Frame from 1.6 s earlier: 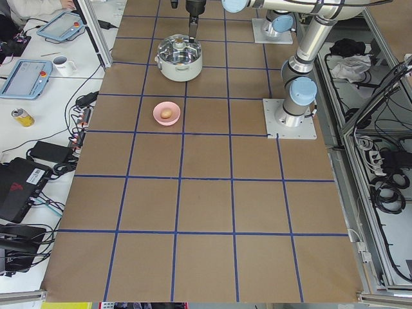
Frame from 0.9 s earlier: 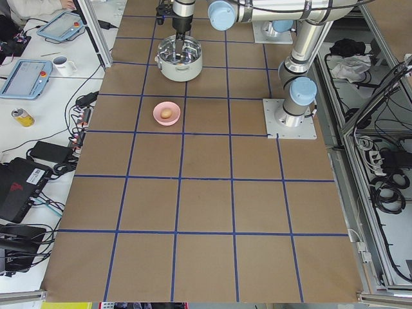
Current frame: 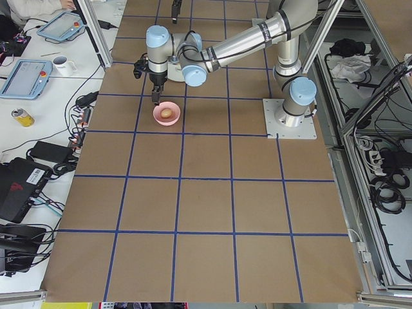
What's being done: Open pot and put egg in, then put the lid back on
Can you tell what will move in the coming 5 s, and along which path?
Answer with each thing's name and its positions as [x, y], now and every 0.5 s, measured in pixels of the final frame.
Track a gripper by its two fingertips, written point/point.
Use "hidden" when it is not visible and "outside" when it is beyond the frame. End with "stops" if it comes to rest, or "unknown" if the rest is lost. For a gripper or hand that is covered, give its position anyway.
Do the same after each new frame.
glass pot lid: [180, 48] [180, 48] [180, 48] [180, 48] [179, 46] [179, 33] [178, 11] [178, 1] stops
robot's left gripper: [157, 105]/[161, 92] [156, 112]/[160, 99] [156, 112]/[160, 98] [161, 116]/[164, 102] [163, 119]/[165, 105] [166, 120]/[167, 106] [168, 121]/[169, 107] [168, 122]/[169, 109] [168, 122]/[169, 110] stops
robot's right gripper: [175, 25]/[178, 16] [175, 40]/[179, 31] [176, 47]/[180, 37] [177, 48]/[181, 39] [178, 47]/[180, 42] [178, 37]/[179, 32] [178, 5]/[178, 0] outside stops

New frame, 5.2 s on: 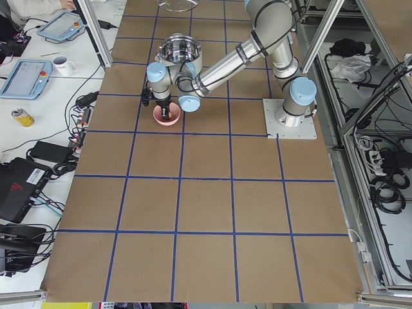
brown egg: [167, 115] [165, 107] [163, 100] [168, 82] [175, 62] [181, 47] [180, 52] [180, 54] [181, 56] stops
robot's left gripper: [168, 120]/[168, 113] [167, 119]/[167, 112] [163, 109]/[164, 102] [170, 74]/[171, 68] [182, 51]/[182, 45] [182, 52]/[182, 46] [181, 57]/[181, 51] [180, 60]/[180, 54] [181, 61]/[181, 55] [182, 62]/[181, 53] [181, 60]/[181, 50]

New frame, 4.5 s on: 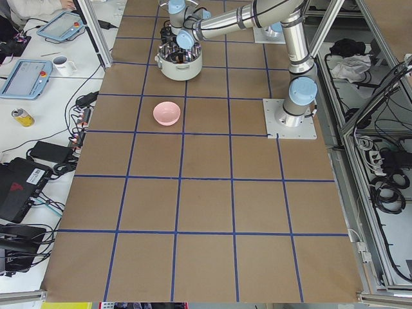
glass pot lid: [177, 0] hidden hidden hidden [176, 23] [178, 33] [180, 44] [180, 46] stops
robot's left gripper: [182, 62]/[181, 53] [181, 60]/[181, 50] [179, 47]/[180, 35] [174, 54]/[176, 40] [182, 51]/[185, 38] [186, 48]/[189, 35] stops
robot's right gripper: outside outside outside [176, 2]/outside [176, 19]/[177, 15] [178, 36]/[178, 31] [179, 41]/[179, 36] [180, 43]/[180, 38] stops

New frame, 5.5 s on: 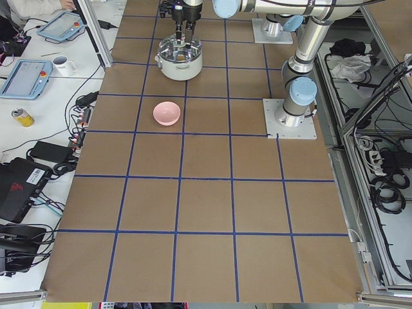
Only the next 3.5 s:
robot's right gripper: [179, 45]/[180, 40] [179, 45]/[179, 41] [178, 45]/[178, 40] [179, 39]/[180, 30] [180, 9]/outside outside stops

